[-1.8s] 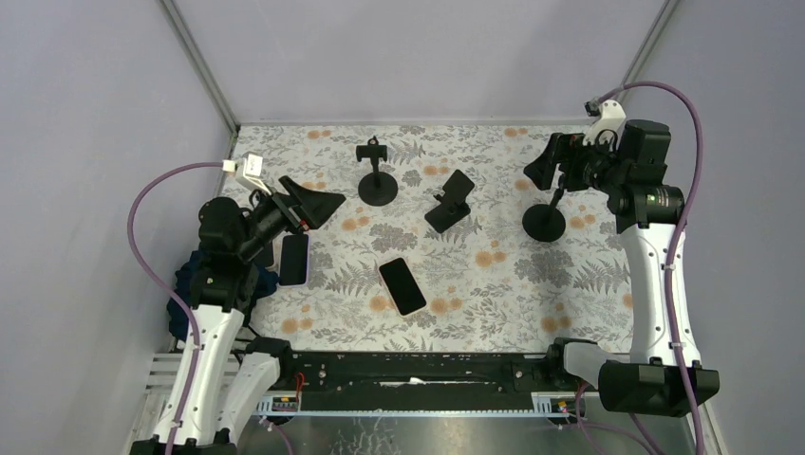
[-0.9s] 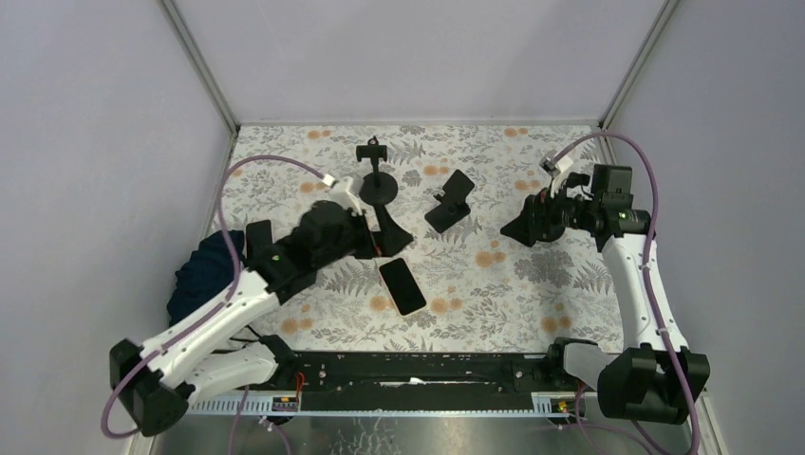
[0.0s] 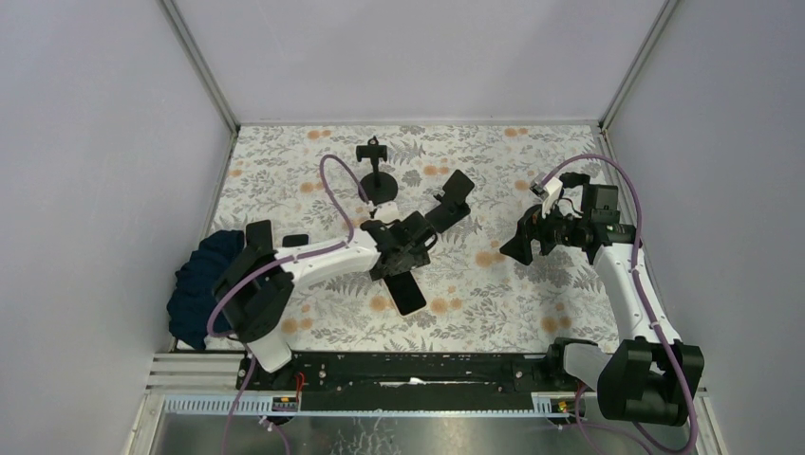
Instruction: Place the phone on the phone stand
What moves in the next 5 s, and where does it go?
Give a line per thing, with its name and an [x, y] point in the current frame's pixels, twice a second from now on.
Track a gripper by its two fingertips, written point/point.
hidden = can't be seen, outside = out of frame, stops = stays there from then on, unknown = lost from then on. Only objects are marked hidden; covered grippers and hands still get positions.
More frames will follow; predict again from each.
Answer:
black phone with pink case: [402, 285] [402, 285] [402, 285] [401, 286] [400, 286] [409, 280] [436, 267] [459, 270] [460, 266] [462, 234] [464, 191]
robot's left gripper: [386, 272]/[417, 261] [386, 282]/[418, 273] [384, 286]/[415, 275] [383, 290]/[414, 279] [385, 289]/[411, 281] [393, 280]/[420, 277] [426, 259]/[453, 264] [452, 261]/[477, 273] [448, 259]/[478, 276] [411, 199]/[442, 218] [350, 181]/[380, 196]
robot's right gripper: [501, 249]/[520, 230] [502, 249]/[521, 230] [502, 249]/[521, 230] [501, 249]/[521, 230] [501, 249]/[520, 230] [491, 249]/[504, 235] [478, 248]/[486, 243] [469, 253]/[473, 253] [467, 255]/[468, 255] [475, 212]/[476, 211] [476, 154]/[479, 153]

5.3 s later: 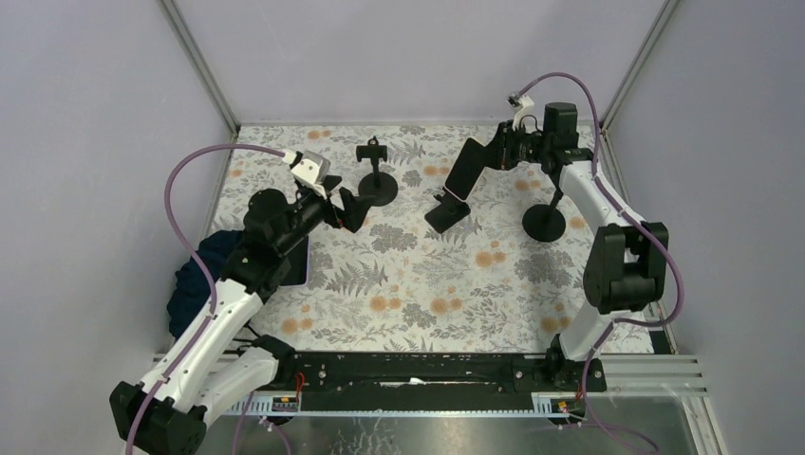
black phone with pink case: [465, 168] [462, 171] [460, 177] stops
robot's right gripper: [472, 158]/[475, 157] [468, 160]/[470, 159] [467, 166]/[469, 166] [465, 173]/[467, 172] [462, 175]/[465, 174] [457, 174]/[466, 170] [457, 169]/[475, 161] [473, 161]/[495, 145] [541, 165]/[572, 151] [587, 171]/[617, 169] [587, 183]/[600, 185]

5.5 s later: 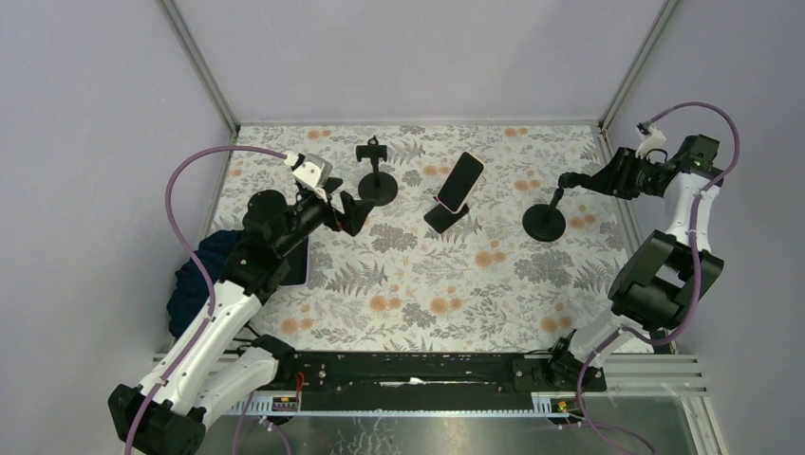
black round-base clamp phone stand: [551, 210] [547, 209] [515, 214] [464, 243] [448, 257] [451, 256] [453, 255] [453, 255] [453, 255] [450, 256] [444, 257]
robot's left gripper: [346, 181]/[376, 200] [346, 181]/[376, 200] [347, 181]/[377, 201] [381, 208]/[402, 231] [396, 240]/[416, 263] [408, 244]/[428, 268] [407, 250]/[426, 273] [438, 245]/[458, 268] [453, 245]/[461, 255] [445, 248]/[446, 251] [441, 252]/[443, 255]
robot's right gripper: [582, 184]/[591, 186] [581, 180]/[584, 180] [572, 177]/[572, 177] [485, 219]/[485, 219] [478, 222]/[478, 222] [473, 227]/[481, 220] [484, 232]/[495, 219] [487, 235]/[500, 224] [487, 237]/[499, 226] [483, 244]/[493, 235] [464, 249]/[467, 247]

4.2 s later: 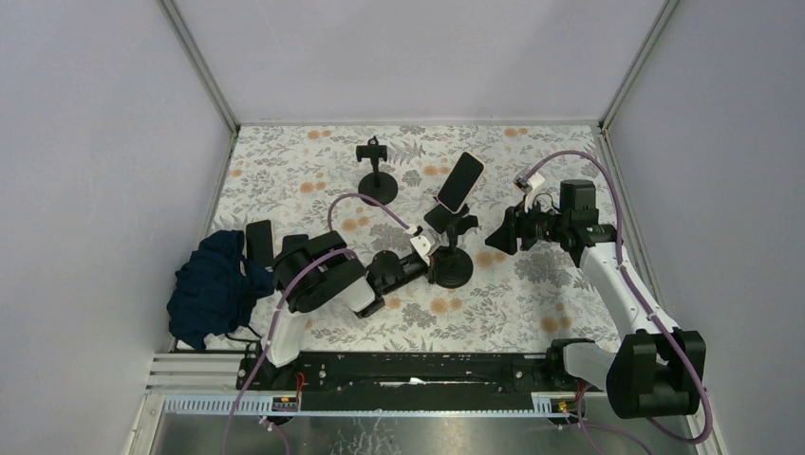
robot's left gripper: [454, 247]/[456, 249] [441, 252]/[443, 255] [442, 253]/[443, 256] [444, 254]/[445, 257] [448, 253]/[449, 256] [440, 242]/[448, 263] [393, 232]/[417, 248] [318, 230]/[349, 224] [282, 219]/[314, 214] [278, 244]/[308, 238] [279, 248]/[310, 243]
robot's right gripper: [486, 241]/[497, 231] [476, 249]/[483, 241] [455, 244]/[458, 244] [449, 228]/[449, 229] [463, 206]/[463, 207] [493, 200]/[500, 200] [499, 219]/[518, 207] [503, 227]/[522, 213] stops

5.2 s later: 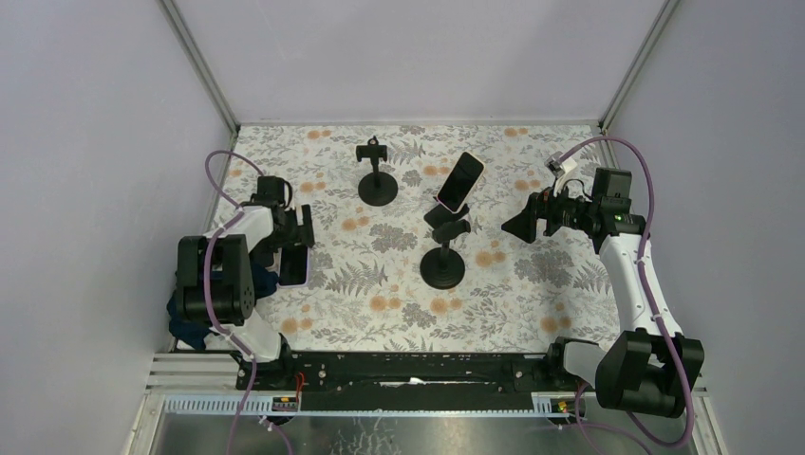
black phone with lavender case: [294, 259] [297, 260] [301, 260] [334, 247] [359, 235] [381, 212] [406, 199] [420, 199] [438, 203] [460, 212] [460, 212]
robot's left gripper: [278, 248]/[309, 243] [281, 248]/[307, 243] [290, 244]/[316, 241] [318, 228]/[342, 225] [345, 219]/[368, 219] [363, 197]/[386, 198] [385, 176]/[411, 178] [393, 175]/[410, 175] [378, 194]/[401, 208] [415, 226]/[426, 246] [449, 227]/[454, 241]
robot's right gripper: [503, 225]/[522, 211] [502, 225]/[521, 211] [502, 226]/[521, 211] [501, 225]/[517, 210] [505, 200]/[520, 179] [438, 216]/[447, 188] [405, 214]/[414, 194] [414, 198]/[415, 196] [446, 205]/[446, 203] [462, 221]/[462, 219] [462, 220]/[461, 218]

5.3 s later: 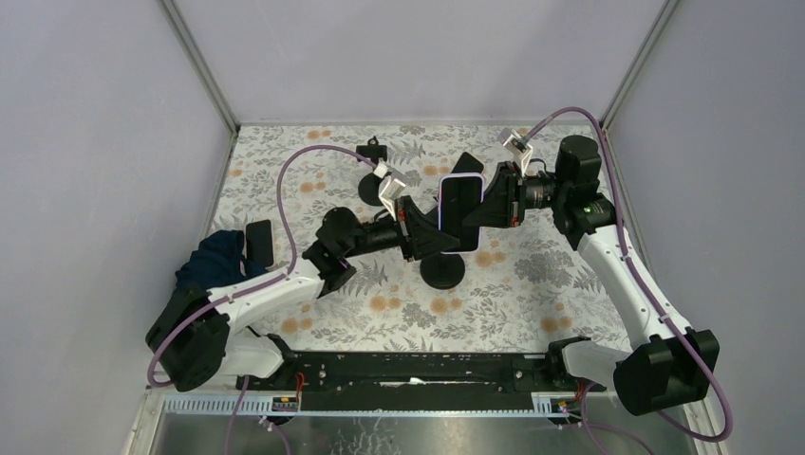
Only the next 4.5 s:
black phone with lavender case: [460, 212] [463, 215] [463, 219] [463, 218] [470, 219] [499, 214] [508, 219] stops
black round-base clamp phone stand: [444, 256] [444, 256] [444, 256] [444, 256] [444, 256] [444, 256] [444, 256] [445, 256] [441, 258] [429, 265]
robot's left gripper: [460, 235]/[461, 238] [462, 238]/[462, 239] [463, 242]/[464, 243] [463, 241]/[464, 241] [462, 237]/[466, 248] [413, 255]/[426, 280] [432, 252]/[452, 275] [443, 244]/[454, 254] [450, 247]/[453, 250] [439, 254]/[441, 258]
robot's right gripper: [461, 220]/[461, 218] [465, 221]/[461, 204] [460, 211]/[456, 196] [455, 207]/[454, 203] [458, 207]/[458, 204] [499, 197]/[499, 195] [511, 206]/[512, 205] stops

